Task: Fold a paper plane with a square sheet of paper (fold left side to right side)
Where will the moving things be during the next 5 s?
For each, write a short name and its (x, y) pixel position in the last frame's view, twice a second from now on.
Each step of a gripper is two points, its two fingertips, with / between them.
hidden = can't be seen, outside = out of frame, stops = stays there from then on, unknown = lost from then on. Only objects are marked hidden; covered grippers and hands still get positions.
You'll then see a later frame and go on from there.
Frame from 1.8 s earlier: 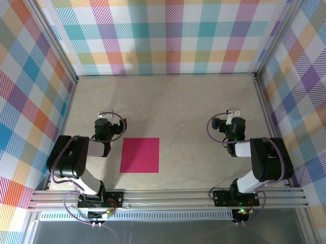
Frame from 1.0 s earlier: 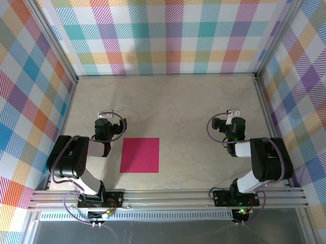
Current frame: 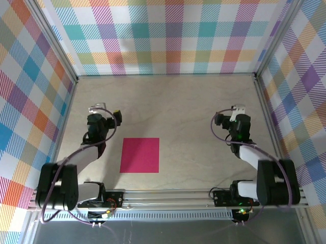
pink square paper sheet: (140, 155) (140, 155) (140, 155) (144, 152) (157, 142) (165, 135) stops
robot's left gripper: (97, 113)/(116, 111) (111, 125)/(126, 120) (136, 149)/(150, 146) (141, 151)/(156, 148) (154, 139)/(169, 136) (163, 133)/(177, 131) (153, 127)/(168, 124) (148, 137)/(156, 134) (152, 141)/(158, 139) stops
robot's right gripper: (221, 114)/(239, 114) (214, 115)/(229, 120) (209, 120)/(222, 127) (210, 122)/(224, 129) (212, 123)/(226, 130) (213, 124)/(227, 130) (202, 125)/(217, 129) (176, 122)/(190, 120) (172, 124)/(185, 122) (171, 127)/(182, 124) (170, 133)/(176, 132)

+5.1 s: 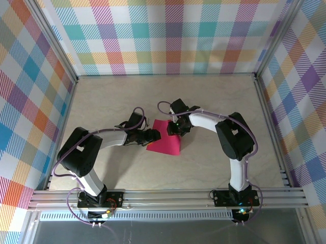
pink square paper sheet: (166, 137) (175, 131) (181, 127) (169, 129) (168, 127) (170, 134) (167, 142) (166, 143) (166, 143) (168, 143) (170, 143)
robot's left gripper: (153, 141)/(160, 138) (141, 130)/(150, 127) (143, 123)/(151, 126) (153, 124)/(158, 130) (157, 125)/(158, 126) (158, 134)/(158, 134) (156, 140)/(156, 140) (156, 140)/(156, 140) (154, 141)/(157, 140) (157, 137)/(163, 135) (165, 136)/(172, 134)
robot's right gripper: (171, 134)/(175, 133) (178, 127)/(180, 127) (180, 123)/(181, 122) (171, 126)/(171, 125) (174, 123)/(175, 122) (181, 128)/(189, 125) (183, 136)/(188, 137) (184, 143)/(184, 143) (183, 145)/(183, 145) stops

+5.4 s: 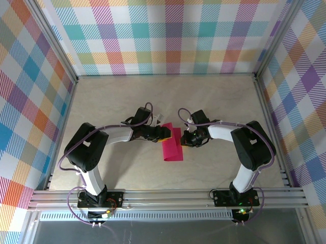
robot's left gripper: (168, 138)/(172, 137) (169, 139)/(170, 139) (169, 139)/(169, 139) (169, 139)/(170, 139) (169, 139)/(169, 139) (162, 136)/(169, 135) (162, 142)/(170, 141) (162, 142)/(169, 142) (162, 142)/(169, 142) stops
robot's right gripper: (182, 145)/(182, 145) (181, 145)/(181, 145) (182, 139)/(184, 139) (175, 138)/(180, 140) (172, 141)/(174, 142) (174, 141)/(174, 141) (176, 143)/(176, 143) (176, 142)/(179, 143) (185, 137)/(191, 138) (187, 137)/(193, 139) (187, 138)/(193, 139)

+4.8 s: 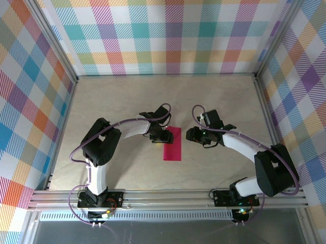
robot's left gripper: (162, 142)/(170, 143) (162, 143)/(171, 144) (162, 143)/(171, 144) (162, 143)/(171, 144) (162, 143)/(171, 144) (162, 143)/(171, 144) (162, 142)/(172, 143) (164, 136)/(169, 136) (169, 141)/(169, 141) (165, 143)/(165, 143) (166, 140)/(166, 140)
robot's right gripper: (187, 137)/(193, 139) (187, 138)/(193, 139) (187, 138)/(193, 139) (187, 138)/(193, 139) (184, 141)/(186, 142) (177, 142)/(177, 142) (178, 144)/(178, 144) stops

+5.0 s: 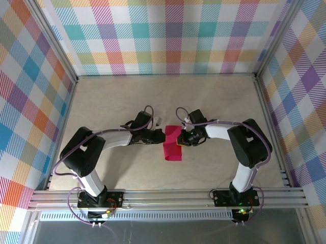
robot's left gripper: (166, 139)/(166, 139) (170, 143)/(170, 143) (170, 143)/(170, 143) (170, 143)/(170, 143) (171, 144)/(171, 144) (169, 148)/(169, 148) (168, 158)/(168, 158) (166, 162)/(166, 162) (167, 152)/(167, 152) (170, 147)/(170, 147) (170, 148)/(170, 148)
robot's right gripper: (179, 144)/(179, 144) (178, 144)/(178, 144) (178, 144)/(178, 144) (171, 135)/(171, 135) (172, 138)/(172, 138) (172, 138)/(172, 138) (172, 140)/(172, 140) (172, 140)/(172, 140) (172, 138)/(172, 138) (171, 139)/(171, 139) (171, 133)/(172, 133)

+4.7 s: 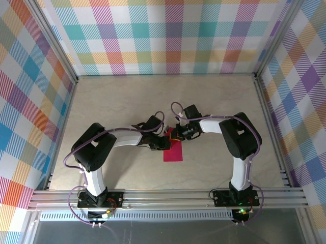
robot's left gripper: (169, 148)/(169, 148) (170, 148)/(170, 148) (171, 148)/(171, 148) (171, 148)/(171, 148) (172, 144)/(172, 144) (170, 144)/(170, 144) (168, 139)/(168, 139) (167, 130)/(167, 130) (165, 126)/(165, 126) (161, 124)/(161, 124) (169, 138)/(169, 138)
robot's right gripper: (171, 138)/(171, 138) (174, 132)/(174, 132) (174, 151)/(174, 151) stops

